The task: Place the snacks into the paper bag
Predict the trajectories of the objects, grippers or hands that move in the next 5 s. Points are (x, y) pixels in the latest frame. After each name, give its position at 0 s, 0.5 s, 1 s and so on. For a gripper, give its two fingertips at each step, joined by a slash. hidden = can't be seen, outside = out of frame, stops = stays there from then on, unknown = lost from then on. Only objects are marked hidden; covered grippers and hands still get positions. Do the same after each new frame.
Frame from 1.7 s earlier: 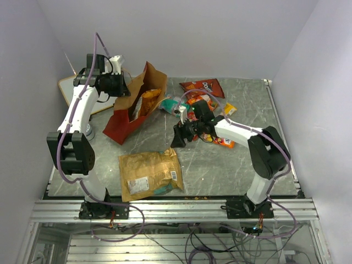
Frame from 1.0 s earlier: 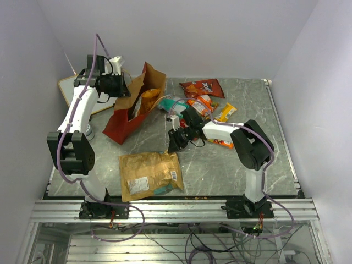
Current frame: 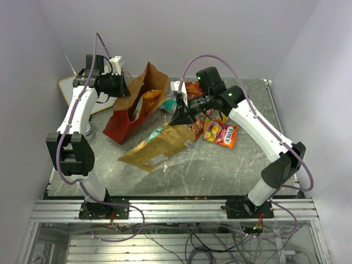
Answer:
red paper bag: (136, 104) (137, 105) (140, 107) (146, 105) (147, 115) (151, 122) (151, 125) (150, 125) (149, 124) (147, 123) (147, 122)
large gold snack bag: (160, 146) (156, 124) (162, 87) (198, 54) (195, 69) (188, 92) (177, 86) (175, 97) (158, 98) (144, 105) (141, 107)
robot's left gripper: (131, 94)/(131, 94) (131, 95)/(131, 95) (133, 97)/(133, 97) (138, 94)/(138, 94) (141, 102)/(141, 102) (146, 111)/(146, 111) (148, 115)/(148, 115) (146, 111)/(146, 111) stops
robot's right gripper: (170, 124)/(170, 123) (176, 97)/(176, 96) (188, 59)/(188, 58) (222, 33)/(223, 32) (227, 41)/(228, 40) (217, 55)/(217, 54) (204, 57)/(204, 56) (198, 61)/(198, 60) (179, 67)/(179, 66) (163, 78)/(163, 77) (156, 82)/(156, 81)

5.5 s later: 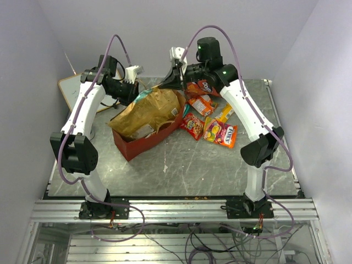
red paper bag: (147, 122) (147, 122) (147, 122) (147, 121) (148, 120) (147, 117) (147, 117) (155, 118) (154, 122) (151, 124) (150, 124)
large gold snack bag: (145, 112) (146, 114) (149, 110) (149, 113) (151, 117) (149, 115) (148, 115) (156, 116) (157, 118) (155, 117) (154, 117)
robot's left gripper: (145, 108)/(145, 108) (145, 108)/(145, 108) (145, 107)/(145, 107) (145, 107)/(145, 107) (145, 106)/(145, 106) (140, 104)/(140, 104) (135, 105)/(135, 105) (147, 104)/(147, 104) (144, 110)/(144, 110) stops
robot's right gripper: (159, 87)/(158, 86) (160, 87)/(160, 86) (163, 79)/(163, 79) (169, 91)/(168, 87) (172, 92)/(171, 85) (177, 91)/(180, 76) (203, 75)/(214, 68) (206, 85)/(218, 82) (208, 90)/(220, 91) (209, 93)/(219, 99) (207, 92)/(214, 100)

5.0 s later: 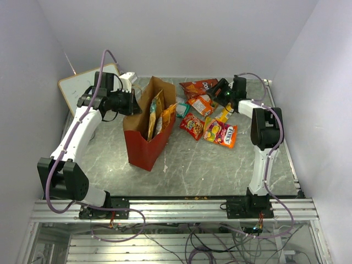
red Doritos bag: (201, 89) (201, 88) (200, 87) (206, 84) (213, 79) (213, 72) (200, 72) (171, 88) (158, 102) (155, 107) (151, 111)
robot's left gripper: (142, 111)/(142, 111) (142, 111)/(142, 111) (142, 111)/(142, 111) (142, 111)/(142, 111) (141, 111)/(141, 111) (137, 106)/(137, 106) (140, 107)/(140, 107) stops
robot's right gripper: (207, 92)/(214, 99) (206, 89)/(211, 96) (209, 88)/(210, 90) (213, 88)/(214, 89) (222, 69)/(222, 70) (224, 58)/(224, 58) (210, 47)/(210, 47) (175, 64)/(175, 64) (160, 81)/(160, 81) (157, 84)/(157, 84) (152, 90)/(153, 90)

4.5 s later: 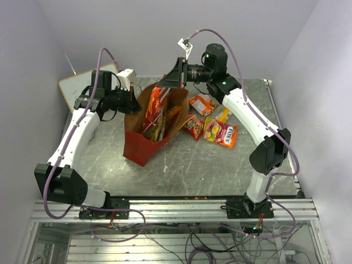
red paper bag: (155, 121) (155, 121) (155, 121) (155, 121) (153, 121) (151, 121) (144, 120) (139, 120) stops
large gold snack bag: (157, 122) (158, 121) (158, 121) (157, 121) (156, 119) (155, 117) (149, 114) (144, 113) stops
red Doritos bag: (156, 107) (151, 111) (148, 115) (146, 119) (145, 119) (143, 119) (137, 118) (133, 118) stops
robot's left gripper: (142, 108)/(142, 108) (142, 108)/(142, 108) (142, 108)/(142, 108) (142, 108)/(142, 108) (142, 109)/(142, 109) (138, 108)/(138, 108) (125, 108)/(125, 108) stops
robot's right gripper: (157, 84)/(157, 84) (153, 90)/(153, 90) (151, 99)/(152, 99) (153, 103)/(155, 102) (156, 95)/(161, 88) (196, 75)/(206, 66) (209, 101)/(219, 94) (223, 123)/(234, 118) (233, 130)/(242, 129) (233, 133)/(237, 133) (234, 131)/(235, 131)

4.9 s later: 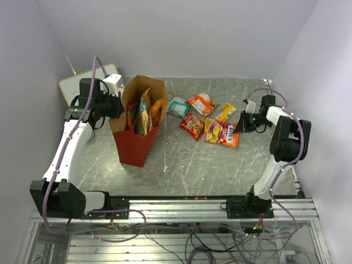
Fox's candy bag: (222, 133) (228, 106) (227, 85) (197, 72) (175, 75) (162, 84) (150, 93) (140, 99) (135, 106) (133, 113) (134, 119)
robot's left gripper: (124, 109)/(124, 109) (124, 109)/(124, 109) (127, 110)/(127, 110) (130, 111)/(130, 111) (135, 112)/(135, 112) (135, 112)/(135, 112) (134, 112)/(134, 112) (134, 110)/(134, 110) (133, 109)/(133, 109) stops
robot's right gripper: (234, 132)/(234, 132) (242, 106)/(243, 106) (233, 73)/(233, 72) (201, 51)/(202, 50) (180, 57)/(180, 56) (159, 68)/(159, 67) (143, 81)/(143, 80) (140, 82)/(140, 81) (133, 94)/(132, 93) (130, 95)/(130, 94) (130, 107)/(130, 106)

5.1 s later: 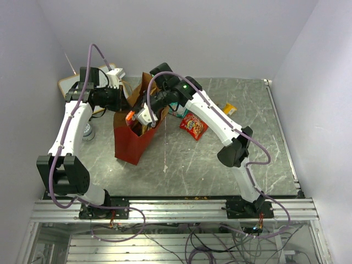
Fox's candy bag: (135, 120) (137, 122) (137, 122) (138, 121) (139, 120) (142, 118) stops
robot's right gripper: (133, 112)/(133, 112) (139, 118)/(137, 116) (137, 115)/(136, 112) (138, 117)/(138, 116) (138, 120)/(135, 114) (140, 114)/(133, 96) (182, 79)/(187, 62) (219, 86)/(230, 82) (216, 97)/(225, 96) (215, 102)/(222, 102) (214, 104)/(219, 105)

